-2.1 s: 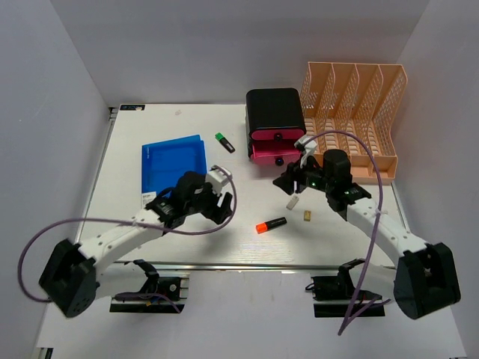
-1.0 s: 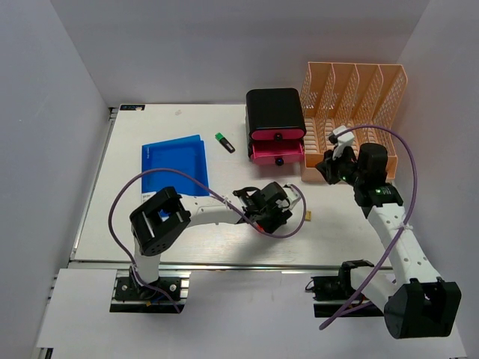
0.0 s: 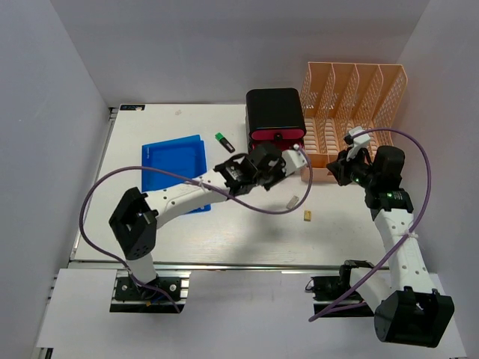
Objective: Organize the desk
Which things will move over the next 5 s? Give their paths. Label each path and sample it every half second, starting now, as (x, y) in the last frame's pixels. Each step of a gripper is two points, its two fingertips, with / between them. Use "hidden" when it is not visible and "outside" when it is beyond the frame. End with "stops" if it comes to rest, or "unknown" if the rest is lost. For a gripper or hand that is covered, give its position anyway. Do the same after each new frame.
robot's left gripper: (274, 169)/(278, 176) (279, 138)/(281, 145) (276, 144)/(278, 151) (274, 137)/(278, 150) (271, 130)/(276, 142) (240, 139)/(245, 143) (171, 176)/(195, 181) (161, 183)/(184, 187) stops
robot's right gripper: (328, 164)/(328, 164) (330, 165)/(330, 165) (331, 165)/(331, 165) (331, 165)/(331, 165) (331, 167)/(331, 167) (315, 176)/(319, 172) (240, 148)/(249, 133) (212, 141)/(224, 131) (220, 137)/(229, 130) (220, 141)/(229, 134) (221, 144)/(230, 139)

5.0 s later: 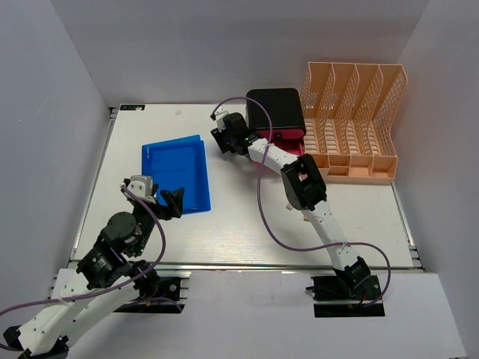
green-capped highlighter: hidden (228, 150) (226, 159) (258, 159) hidden hidden hidden hidden hidden hidden hidden
robot's right gripper: (221, 144)/(230, 138) (225, 150)/(229, 147) (225, 162)/(227, 158) (263, 160)/(265, 154) (275, 152)/(275, 146) (271, 149)/(272, 143) (272, 149)/(273, 142) (272, 151)/(273, 144) (275, 162)/(275, 162) (290, 169)/(290, 169) (288, 156)/(288, 156)

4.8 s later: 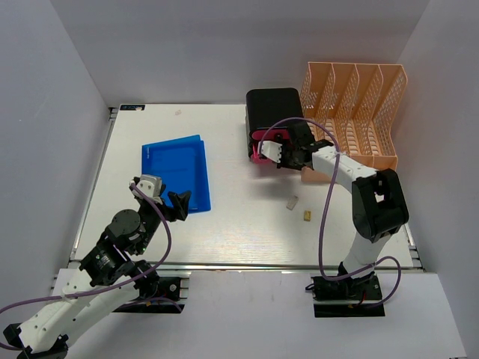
robot's left gripper: (166, 184)/(190, 190) (166, 184)/(190, 190) (166, 184)/(190, 190) (193, 186)/(214, 196) (251, 177)/(261, 178) (263, 171)/(278, 172) (270, 163)/(285, 163) (268, 157)/(280, 157) (269, 161)/(276, 161) (266, 178)/(275, 179) (259, 174)/(278, 175)
robot's right gripper: (289, 162)/(289, 162) (287, 149)/(287, 149) (286, 144)/(286, 144) (288, 159)/(305, 139) (301, 164)/(305, 161) (309, 160)/(315, 157) (309, 160)/(316, 157) (309, 161)/(316, 158) (311, 161)/(317, 158) (310, 163)/(317, 160) (308, 165)/(320, 160)

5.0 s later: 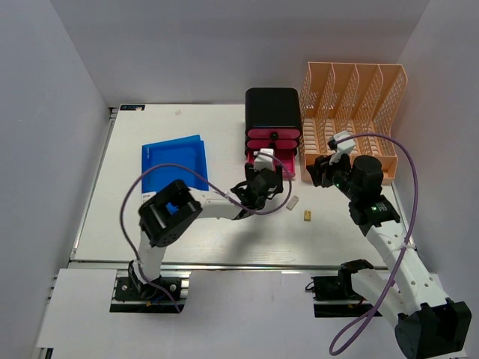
grey-white eraser: (293, 203) (293, 203) (293, 203) (293, 203) hidden hidden hidden hidden hidden hidden (277, 170)
robot's left gripper: (259, 174)/(278, 176) (226, 181)/(243, 185) (191, 193)/(213, 203) (189, 192)/(211, 203) stops
robot's right gripper: (308, 165)/(320, 160) (291, 191)/(302, 174) (297, 207)/(295, 189) (300, 205)/(295, 194) (294, 206)/(288, 197) (287, 200)/(287, 200) (275, 160)/(275, 158) (272, 156)/(275, 145) (277, 166)/(277, 164) (310, 228)/(299, 214) (312, 225)/(301, 214)

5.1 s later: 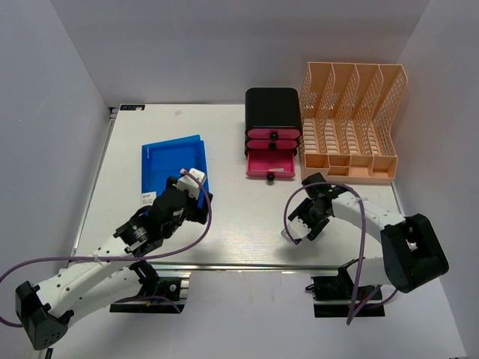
pink drawer with black knob: (271, 164) (271, 164) (271, 164) (271, 164) (271, 164) (271, 164) (271, 164) (271, 158) (271, 154) stops
robot's right gripper: (312, 223)/(301, 213) (310, 216)/(303, 210) (304, 217)/(301, 212) (285, 179)/(285, 174) (279, 164)/(281, 152) (275, 166)/(275, 166) (283, 181)/(283, 181) (283, 164)/(283, 164) (282, 157)/(282, 157) (282, 154)/(282, 154) (276, 160)/(283, 145)

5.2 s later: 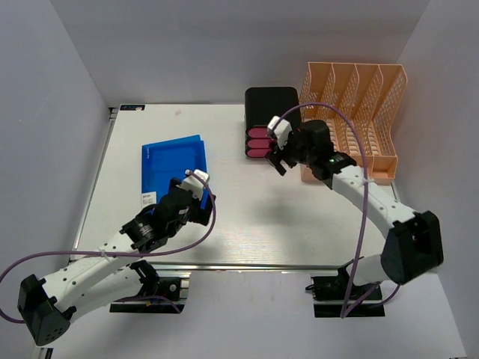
blue plastic folder: (174, 177) (174, 177) (174, 177) (174, 177) (174, 177) (174, 178) (174, 178) (170, 177) (178, 179) (188, 181) (193, 184)
robot's left gripper: (187, 194)/(210, 205) (178, 193)/(203, 195) (154, 174)/(178, 170) (137, 187)/(159, 178) (141, 185)/(160, 175) (140, 187)/(159, 176) (145, 192)/(162, 181) (143, 192)/(160, 181) (136, 189)/(155, 178) (137, 189)/(156, 179) (152, 195)/(169, 185)
robot's right gripper: (269, 161)/(282, 142) (266, 187)/(274, 173) (267, 188)/(274, 174) (262, 195)/(269, 182) (227, 194)/(235, 184) (202, 192)/(212, 186) (198, 189)/(204, 186) (196, 188)/(198, 187) (198, 187)/(198, 187) (217, 176)/(217, 176) (221, 187)/(229, 181)

